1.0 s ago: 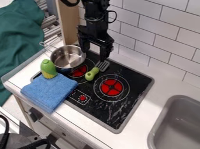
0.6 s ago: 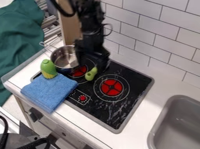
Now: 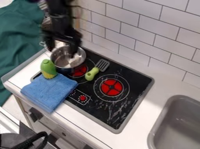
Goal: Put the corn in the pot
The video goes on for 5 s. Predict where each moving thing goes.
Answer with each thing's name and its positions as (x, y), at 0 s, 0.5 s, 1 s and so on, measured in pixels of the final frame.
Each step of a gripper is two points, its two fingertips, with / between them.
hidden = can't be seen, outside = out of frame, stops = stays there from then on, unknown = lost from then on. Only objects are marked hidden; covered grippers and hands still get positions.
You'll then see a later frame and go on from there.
green and yellow toy corn: (49, 69) (49, 69) (49, 69) (49, 69) (49, 69) (50, 69) (50, 69) (51, 70) (51, 70) (49, 59) (62, 50)
black robot gripper: (50, 51)/(72, 57) (33, 58)/(55, 63) (33, 65)/(52, 68) (38, 68)/(52, 71) (39, 66)/(52, 69) (39, 68)/(55, 71) (39, 70)/(58, 72) (39, 72)/(59, 74) (41, 74)/(57, 76) (39, 63)/(57, 66) (52, 52)/(69, 56)

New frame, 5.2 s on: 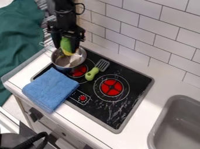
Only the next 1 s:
green and yellow toy corn: (67, 46) (69, 54) (70, 59)
black robot gripper: (57, 48)/(74, 53) (58, 56)/(76, 60) (58, 60)/(78, 64)

